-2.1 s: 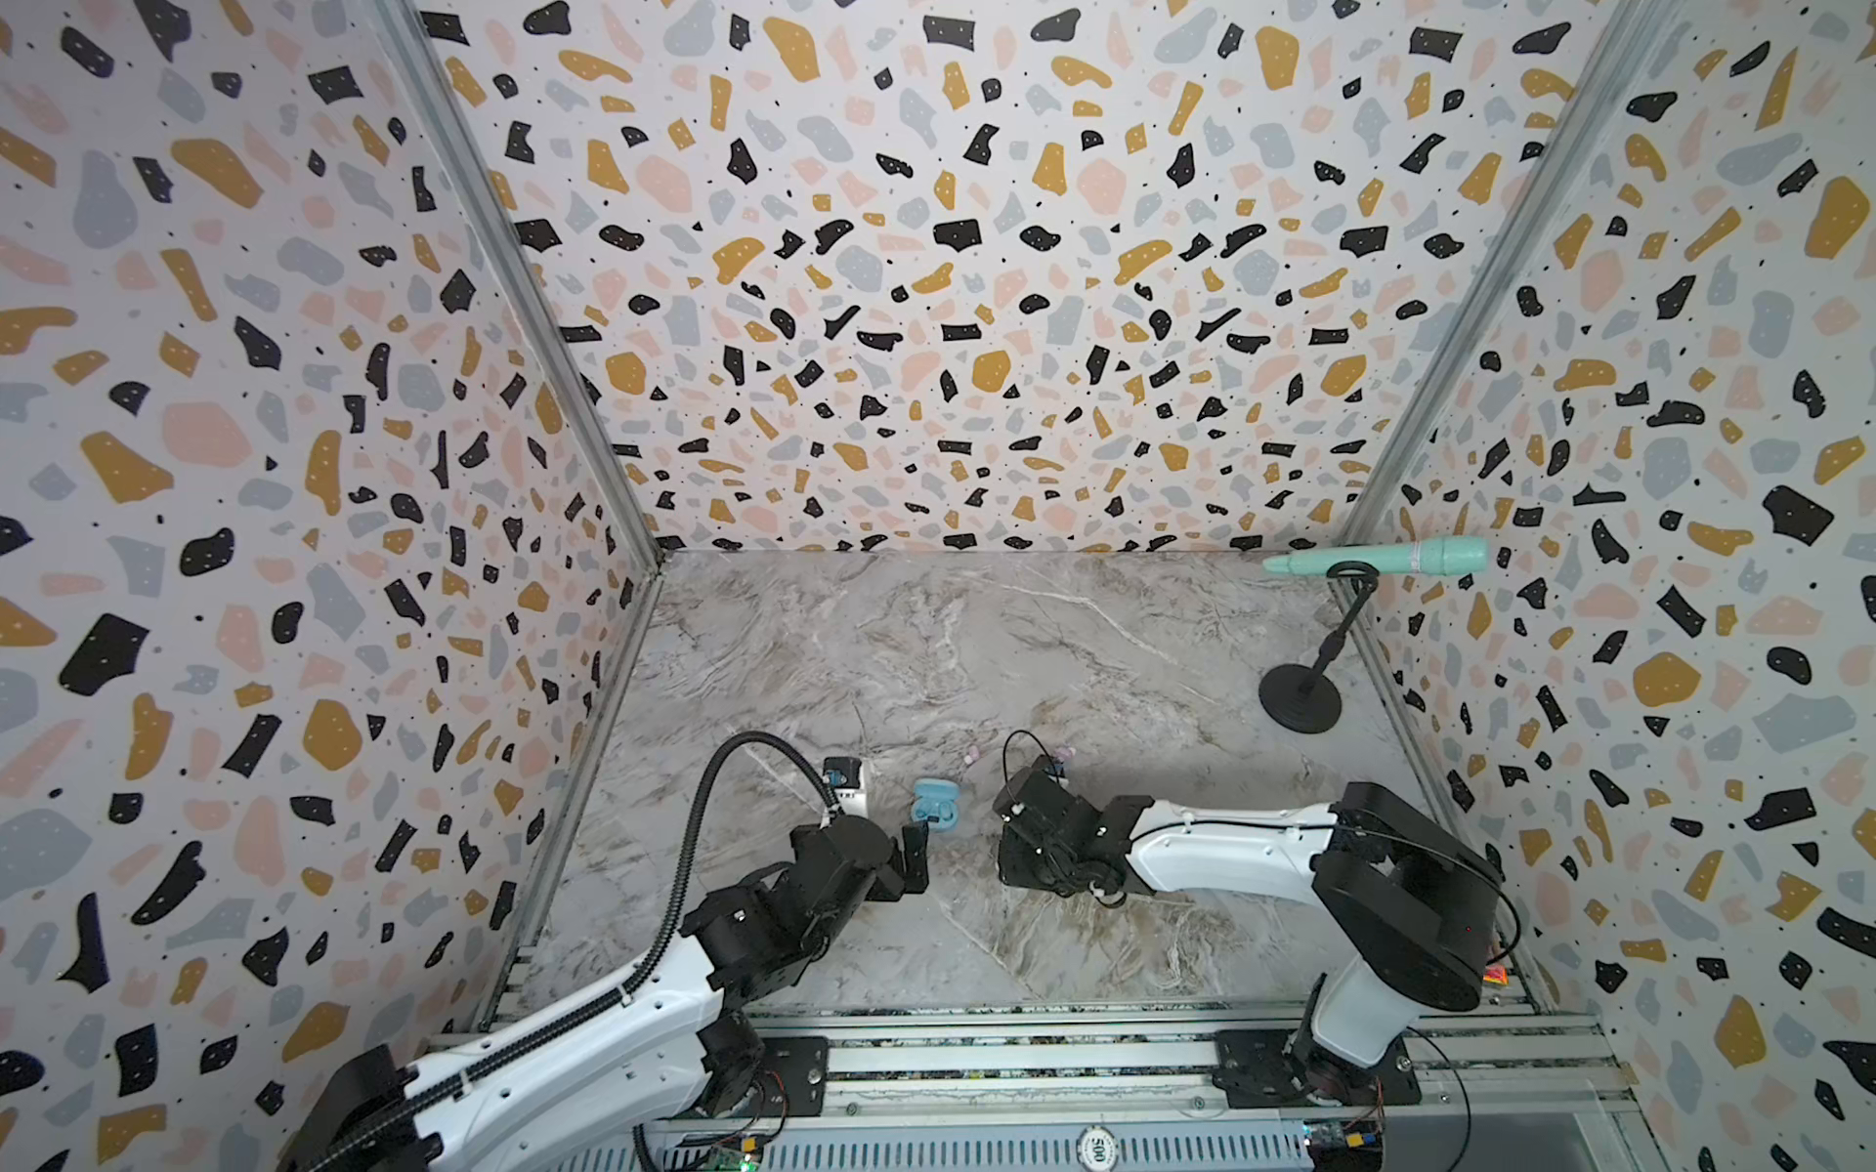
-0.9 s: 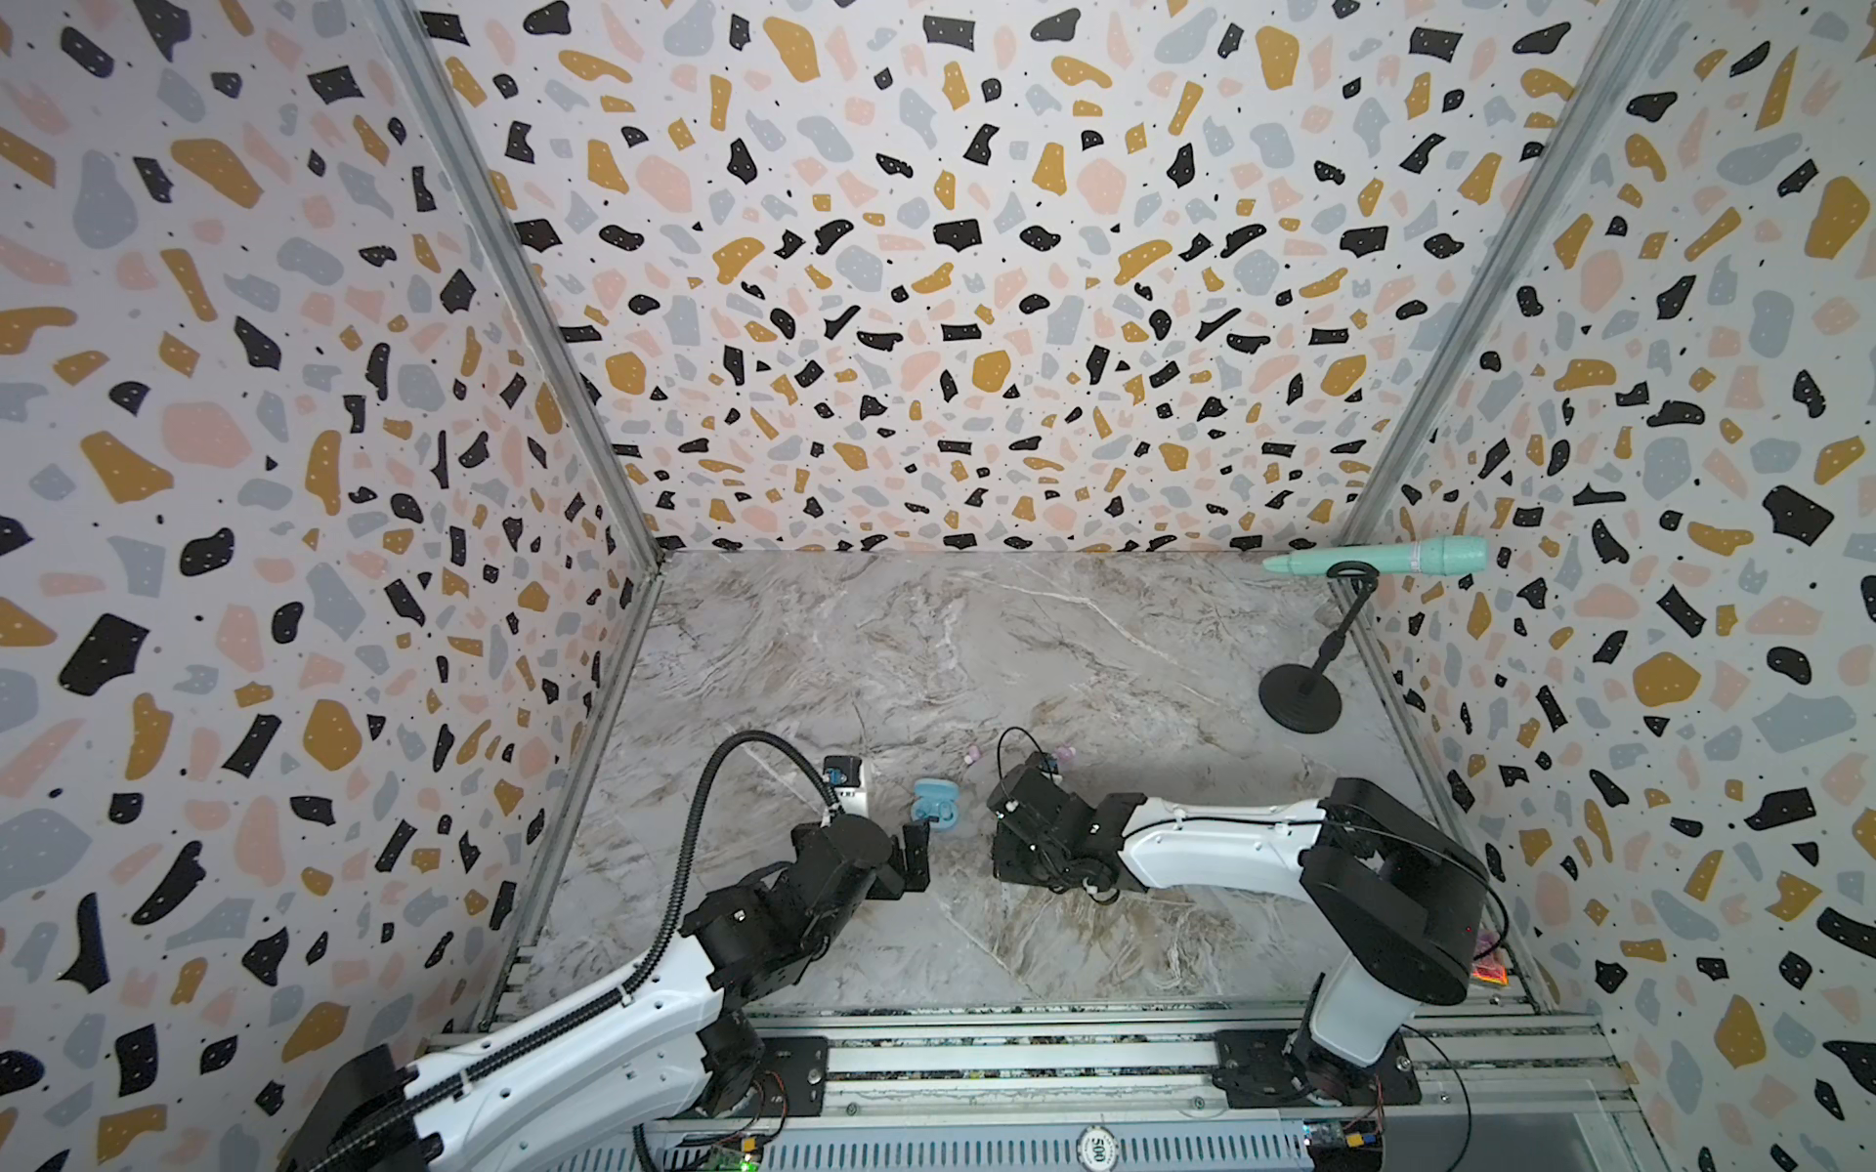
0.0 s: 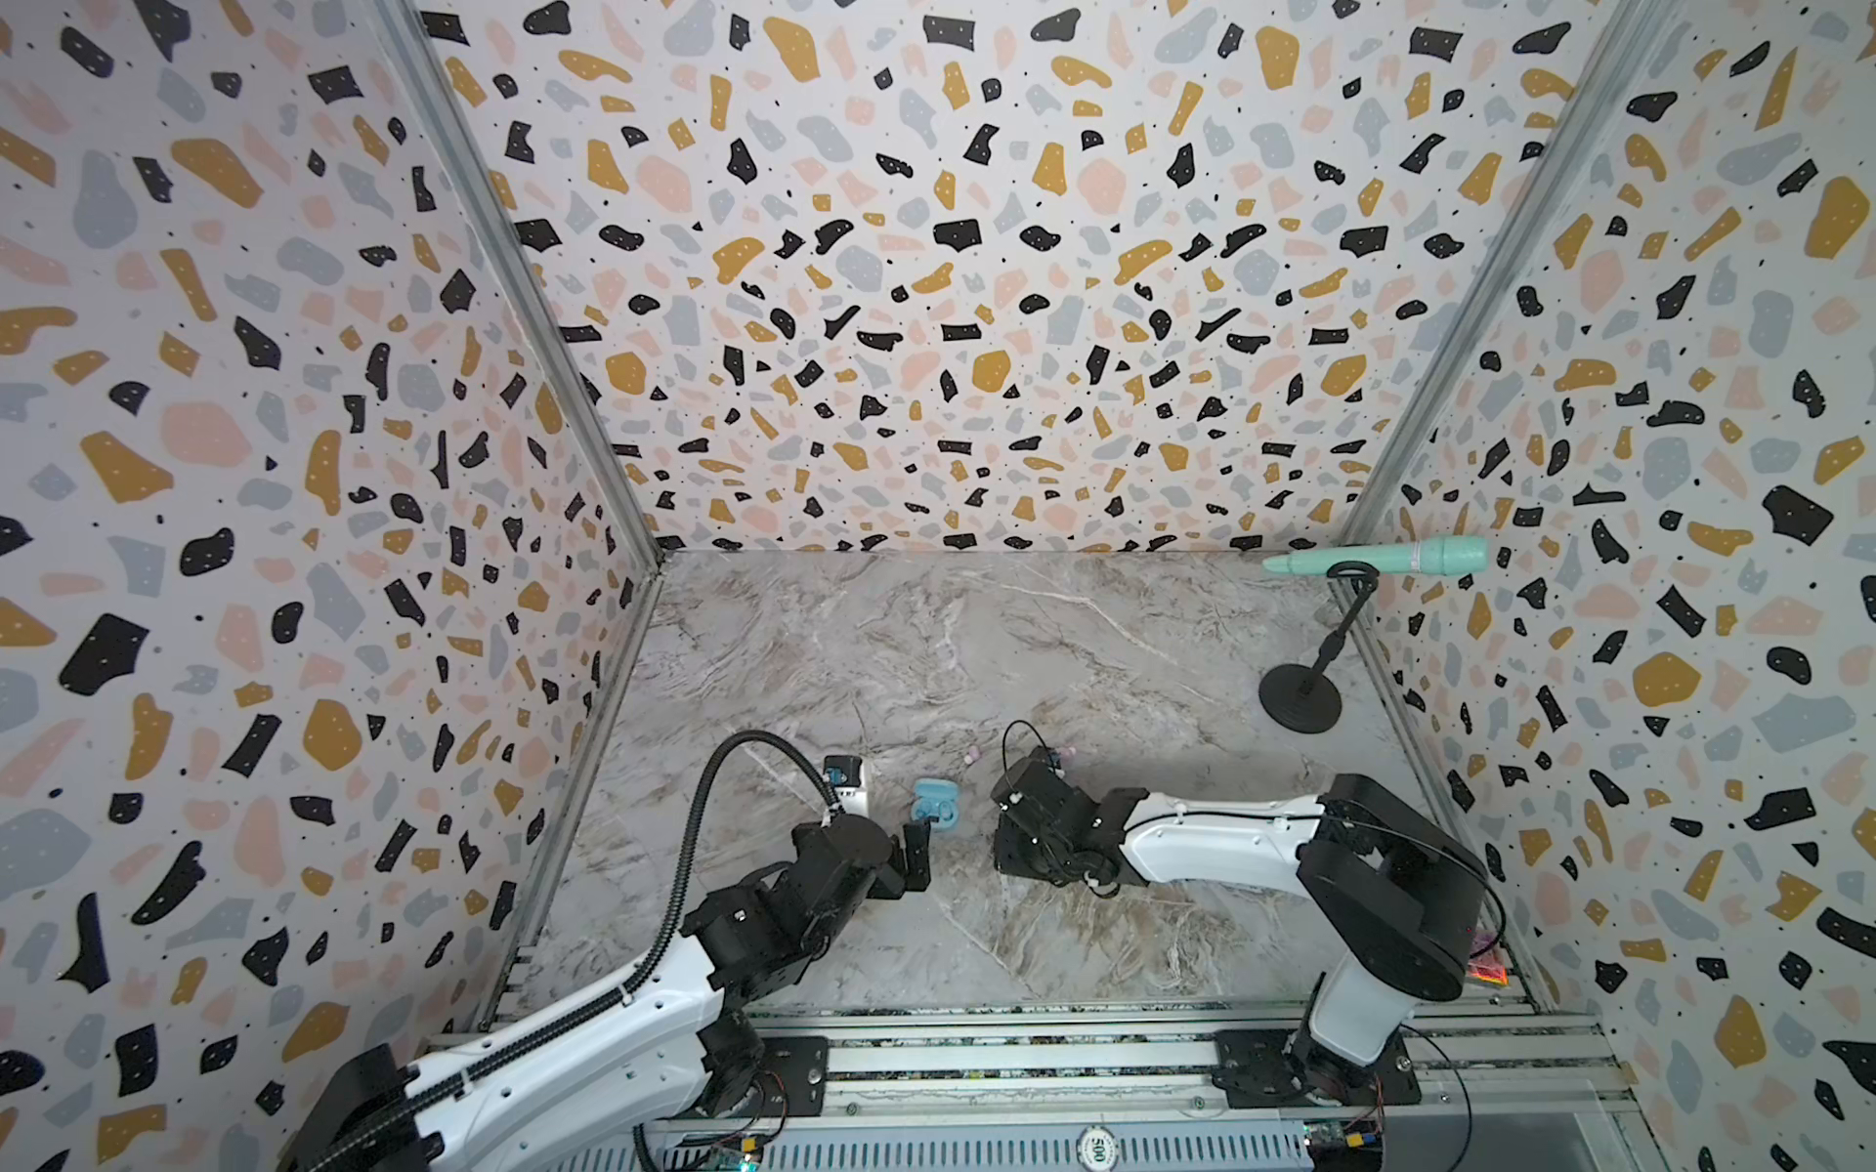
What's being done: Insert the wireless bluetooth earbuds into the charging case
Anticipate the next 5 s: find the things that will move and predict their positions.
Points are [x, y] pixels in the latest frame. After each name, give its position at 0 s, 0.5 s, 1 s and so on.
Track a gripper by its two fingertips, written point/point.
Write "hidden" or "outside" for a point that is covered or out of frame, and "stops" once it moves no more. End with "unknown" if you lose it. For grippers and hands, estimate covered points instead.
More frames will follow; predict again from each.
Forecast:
robot's left gripper: [849, 823]/[926, 824] [852, 827]/[928, 829] [853, 827]/[929, 829] [855, 825]/[931, 828] [855, 825]/[931, 827] [855, 823]/[931, 825] [852, 819]/[928, 819] [849, 807]/[926, 806] [834, 759]/[919, 762] [747, 754]/[842, 752] [744, 753]/[839, 751]
robot's right gripper: [991, 846]/[1007, 850] [991, 845]/[1007, 849] [992, 845]/[1005, 849] [989, 844]/[1003, 848] [988, 843]/[1001, 847] [990, 844]/[1000, 847] [996, 846]/[1006, 849] [995, 837]/[1003, 840] [995, 833]/[1004, 835] [980, 815]/[989, 818] [964, 804]/[973, 806]

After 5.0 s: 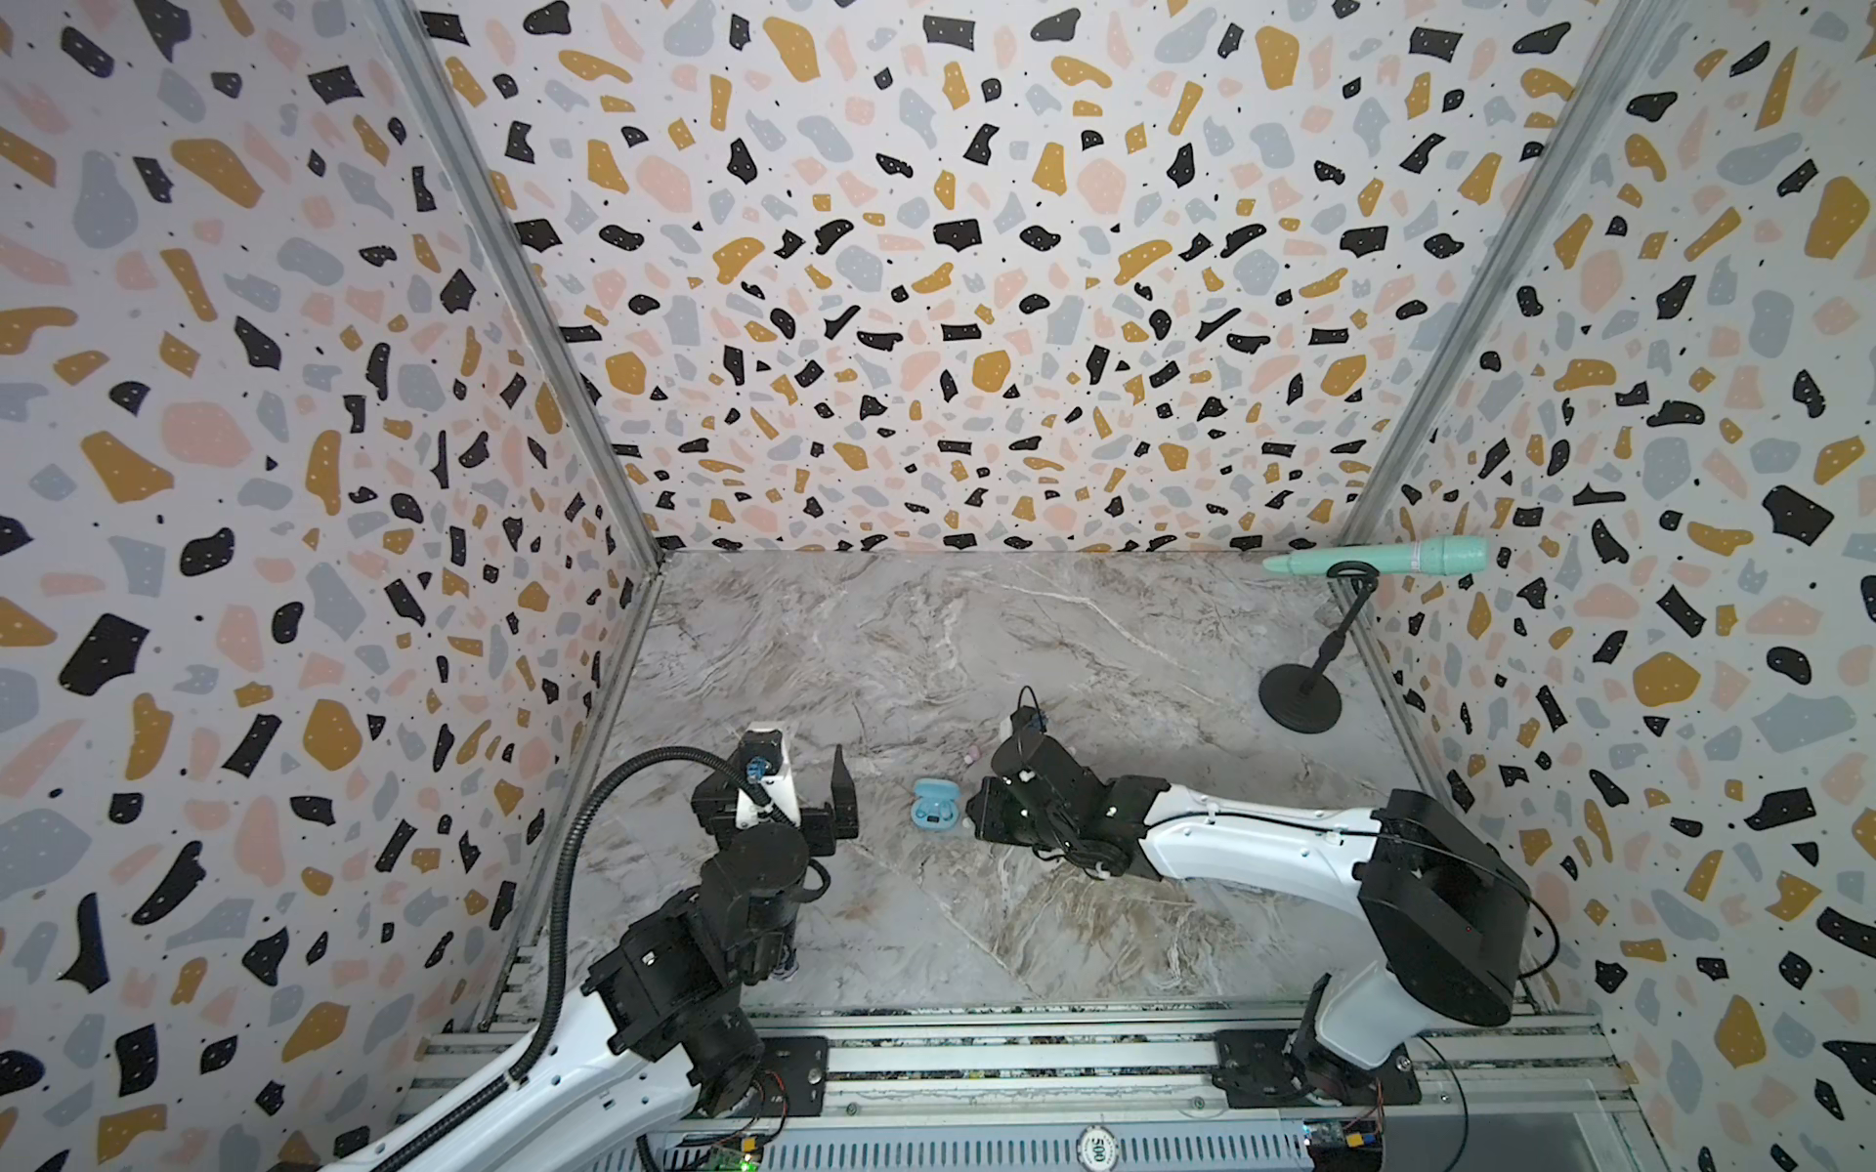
robot's left gripper: [744, 753]/[839, 751] [742, 753]/[837, 751] [746, 754]/[841, 754] [764, 751]/[858, 758] [773, 751]/[865, 760] [787, 752]/[877, 766] stops
robot's right gripper: [964, 804]/[973, 806] [950, 799]/[959, 801] [938, 794]/[947, 796] [929, 797]/[938, 799] stops

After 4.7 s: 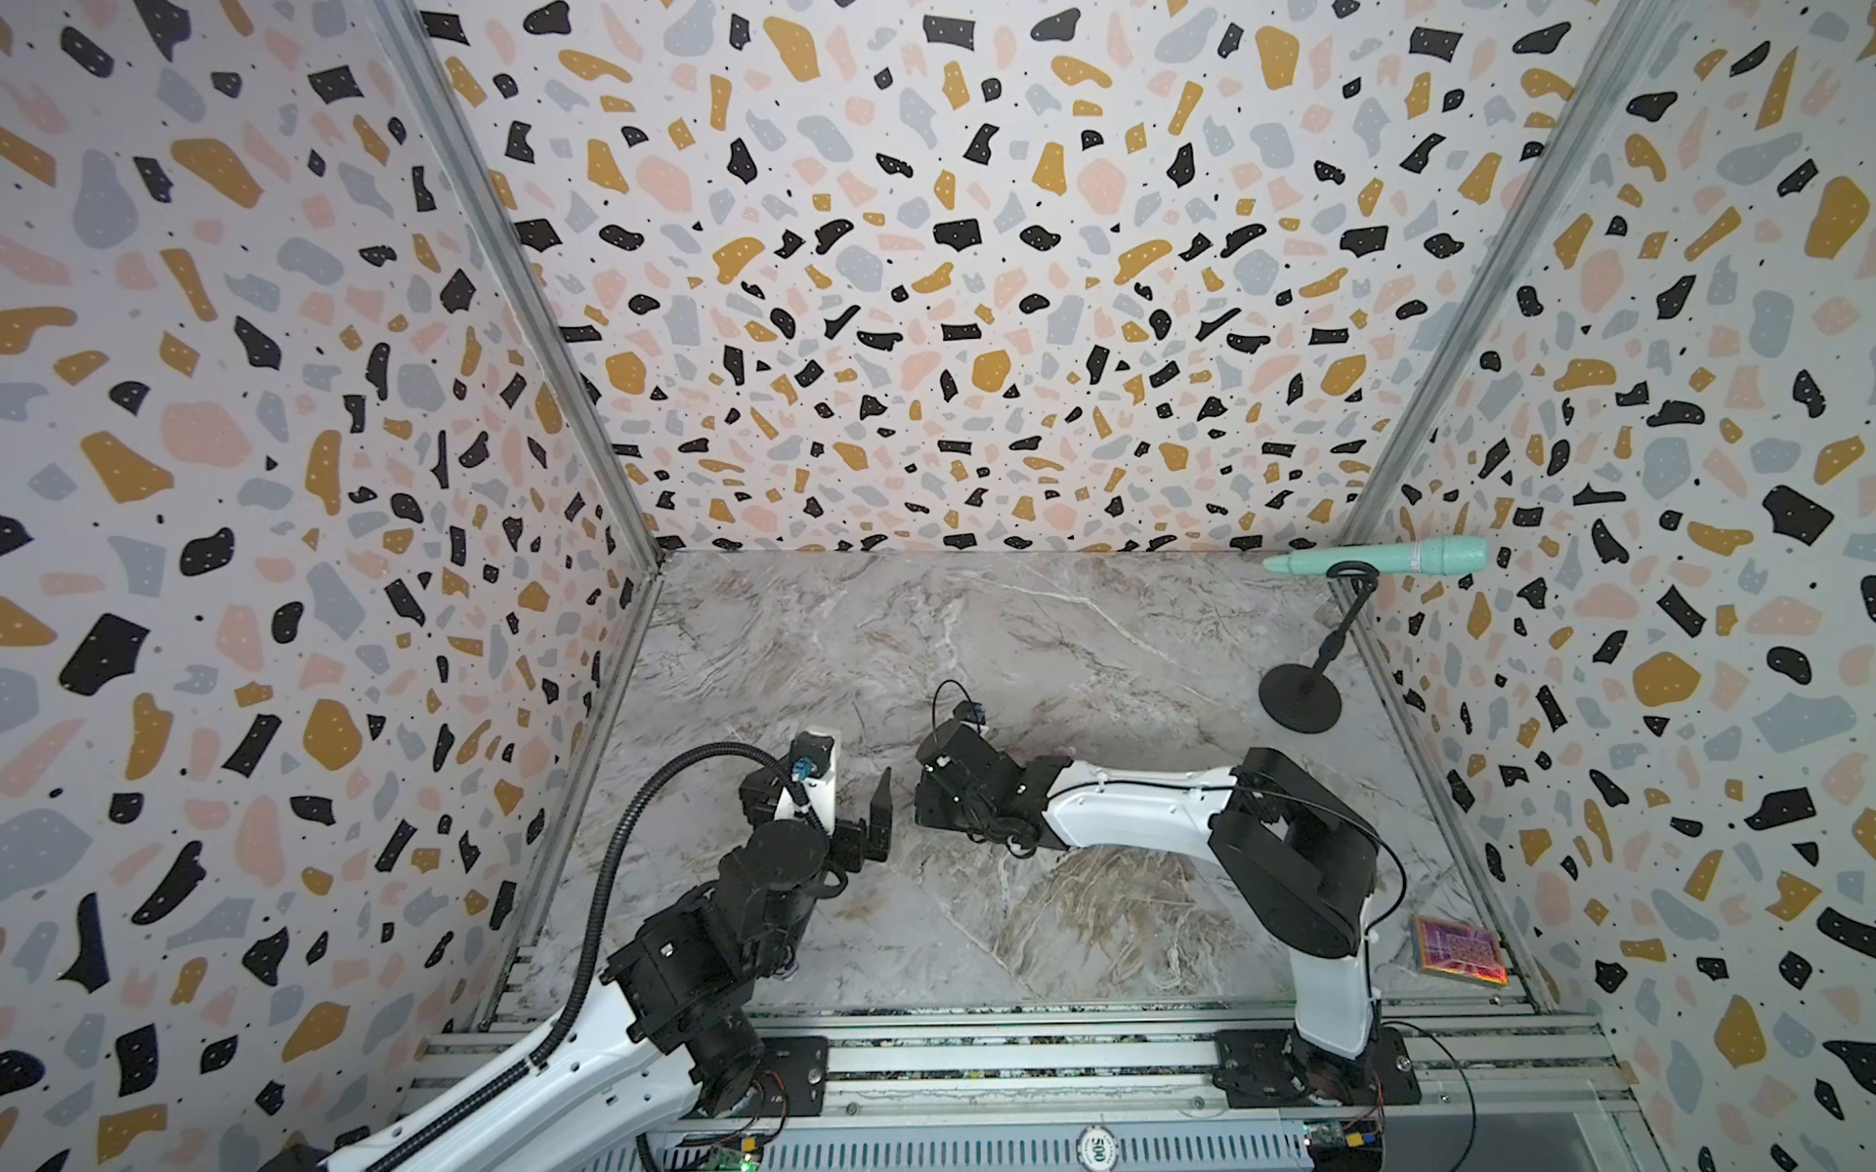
robot's left gripper: [800, 754]/[888, 773] [802, 754]/[890, 774] [804, 755]/[891, 775] [804, 755]/[891, 776] [804, 755]/[892, 776] [805, 755]/[892, 776] [807, 756]/[893, 777] [807, 756]/[893, 777] [810, 755]/[896, 777] [838, 762]/[918, 800] [860, 778]/[933, 825]
robot's right gripper: [916, 794]/[924, 796] [918, 795]/[926, 796] [918, 795]/[926, 796] [916, 797]/[928, 800] [915, 798]/[928, 801] [912, 798]/[929, 802] [905, 798]/[926, 803] [894, 776]/[925, 783] [907, 754]/[964, 765] [915, 765]/[975, 758] [905, 780]/[960, 755]

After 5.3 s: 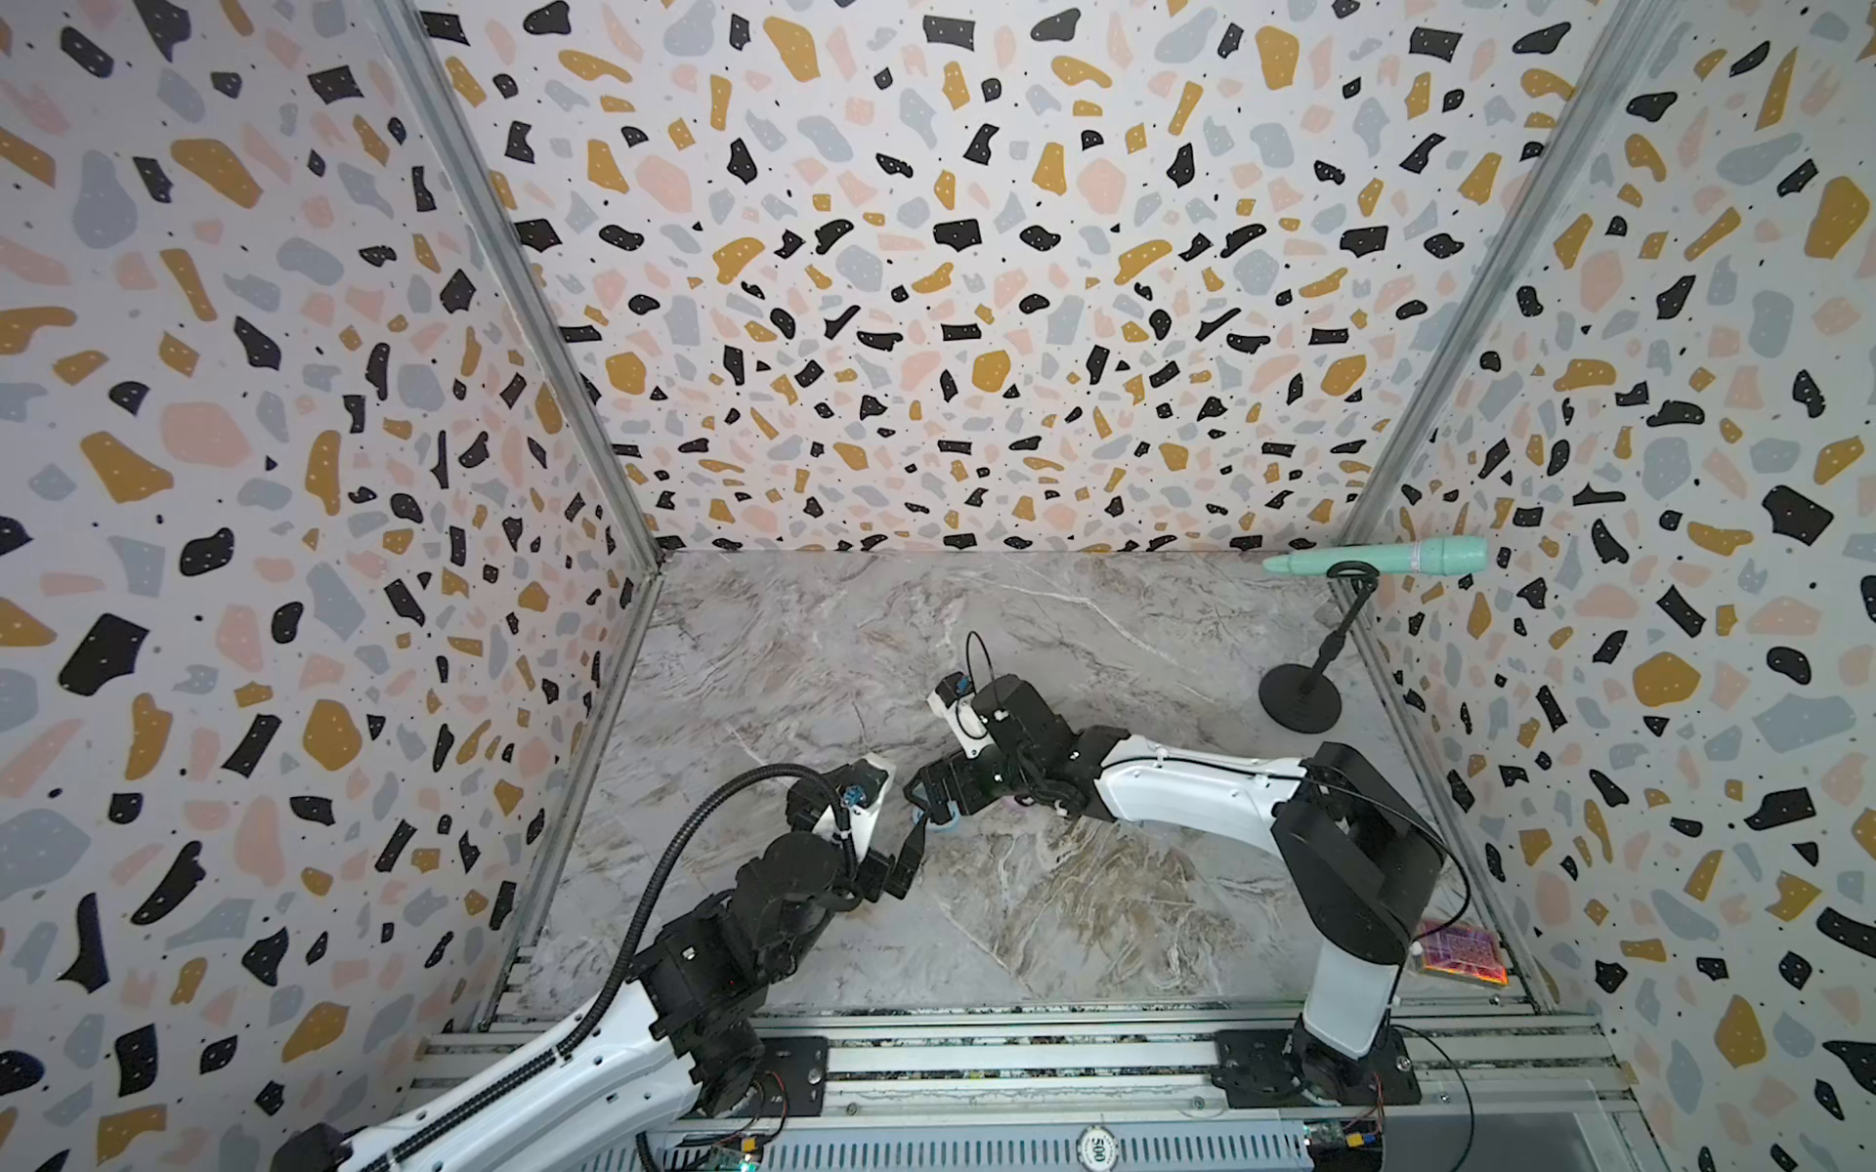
robot's left gripper: [850, 769]/[927, 812] [834, 761]/[914, 798] [832, 760]/[913, 796] [832, 760]/[913, 796] [832, 760]/[913, 797] [832, 760]/[913, 797] [832, 762]/[913, 798] [832, 762]/[913, 798] [832, 762]/[913, 798] [835, 763]/[916, 798] [830, 739]/[915, 759]
robot's right gripper: [903, 787]/[955, 761] [897, 787]/[946, 761] [892, 791]/[939, 766] [890, 795]/[937, 771] [888, 794]/[935, 772] [889, 798]/[936, 777] [889, 801]/[935, 780] [885, 804]/[931, 782] [888, 813]/[936, 789] [929, 775]/[987, 761] [1014, 759]/[1078, 755]

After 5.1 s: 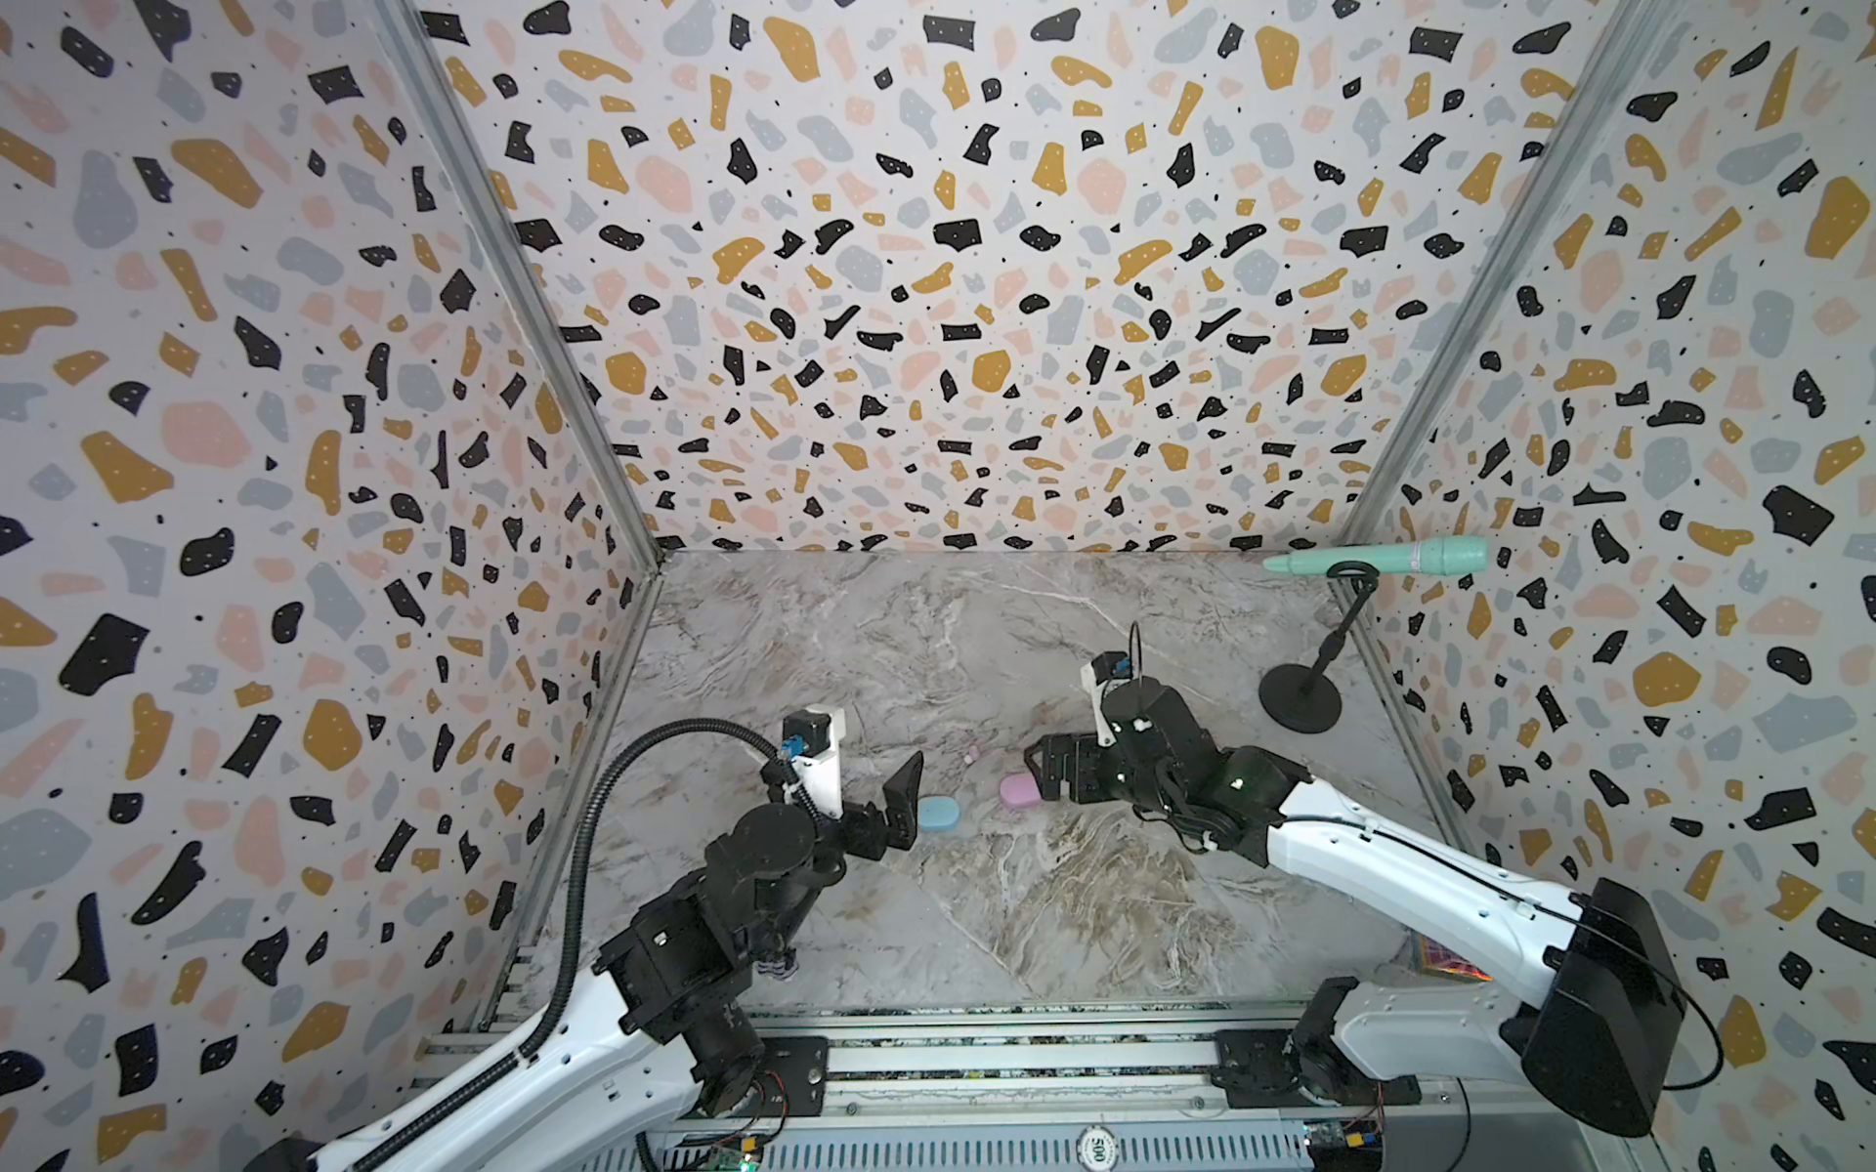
robot's left gripper: [836, 740]/[921, 757] [854, 760]/[936, 763] [853, 788]/[933, 785] [848, 803]/[927, 800] [851, 811]/[929, 810] [864, 822]/[941, 829] stops
robot's right gripper: [1026, 753]/[1090, 751] [1030, 764]/[1098, 763] [1012, 755]/[1082, 748] [998, 765]/[1063, 754] [982, 790]/[1045, 778] stops

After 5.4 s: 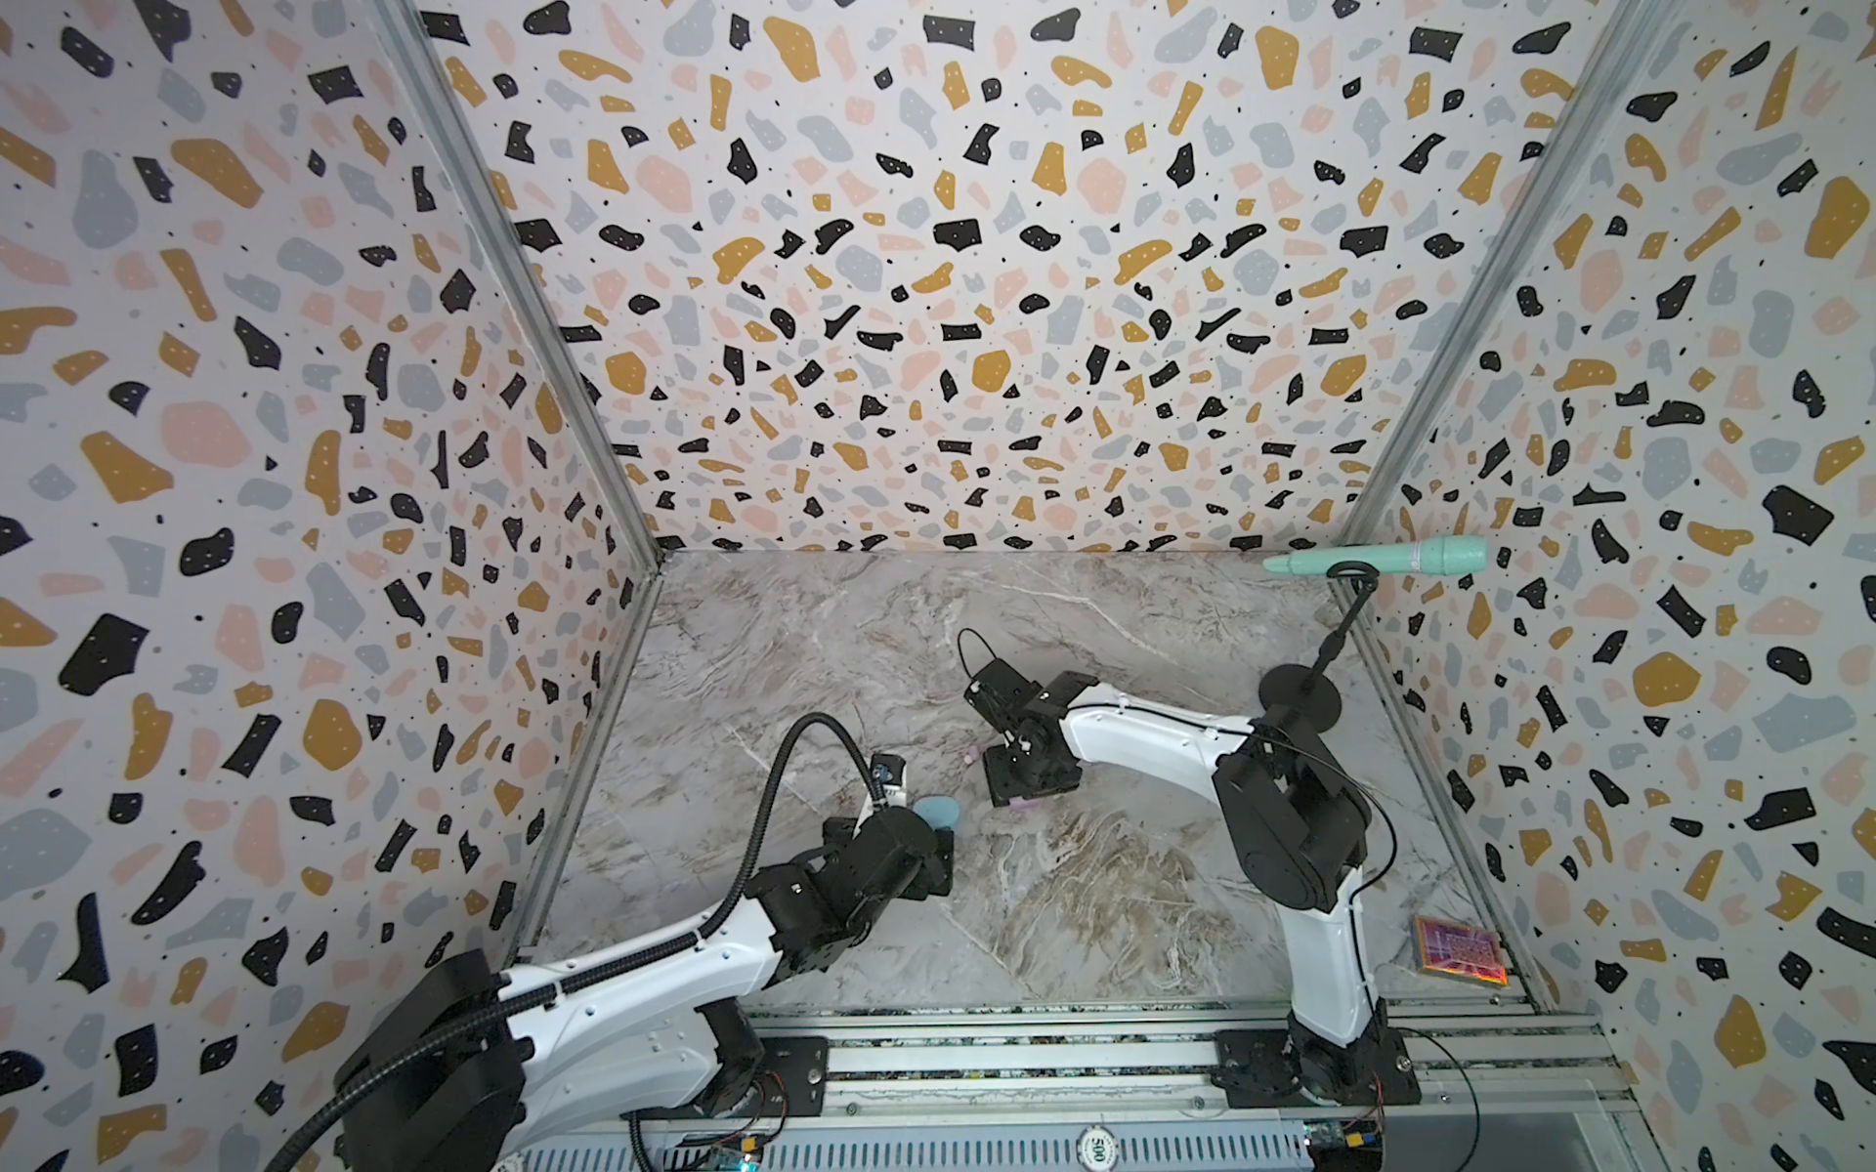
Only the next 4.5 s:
pink charging case: [1020, 788] [1020, 788] [1029, 782] [1047, 778] [1057, 796] [1039, 824] [1021, 832] [1012, 831] stops
robot's left gripper: [869, 824]/[946, 834] [869, 824]/[946, 835] [882, 807]/[959, 821] [914, 751]/[988, 800] [965, 767]/[1008, 849] [991, 797]/[1021, 887] [993, 801]/[1022, 883] [992, 802]/[1018, 869] stops
robot's right gripper: [994, 788]/[1036, 783] [996, 788]/[1037, 784] [1005, 777]/[1047, 774] [1025, 764]/[1065, 762] [1041, 788]/[1076, 781] [1014, 827]/[1042, 812] [999, 836]/[1025, 819] [993, 839]/[1019, 822] stops

